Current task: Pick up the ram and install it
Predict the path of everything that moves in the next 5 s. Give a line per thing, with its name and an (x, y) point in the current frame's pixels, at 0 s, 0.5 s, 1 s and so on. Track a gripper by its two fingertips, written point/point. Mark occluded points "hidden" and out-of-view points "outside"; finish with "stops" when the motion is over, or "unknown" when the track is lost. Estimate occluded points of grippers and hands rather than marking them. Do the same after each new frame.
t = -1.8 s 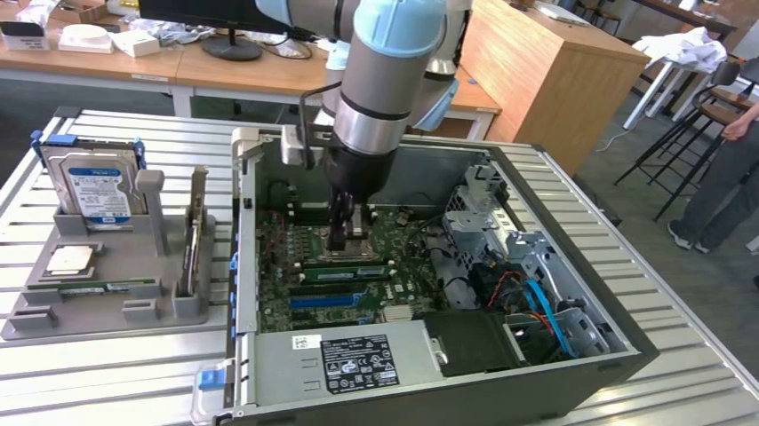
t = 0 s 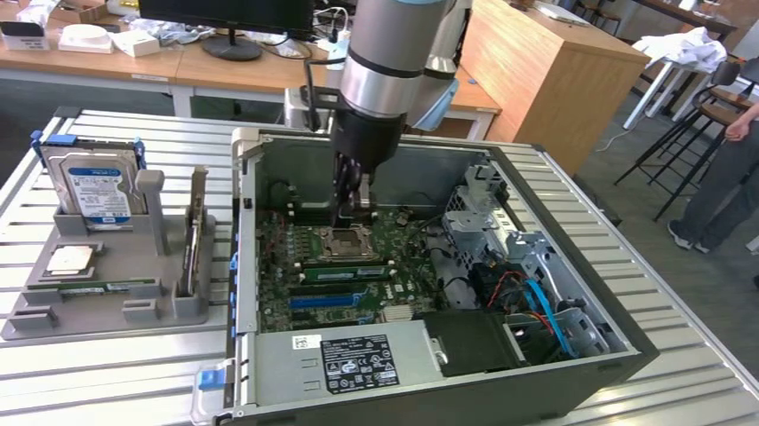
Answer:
gripper: (340, 226)/(340, 226) (341, 220)/(341, 220) (343, 215)/(343, 215) (343, 213)/(343, 213) (343, 213)/(343, 213) (344, 213)/(344, 213) (348, 213)/(348, 213) (352, 213)/(352, 213) (359, 213)/(359, 213) (369, 213)/(369, 213) (377, 212)/(377, 213)

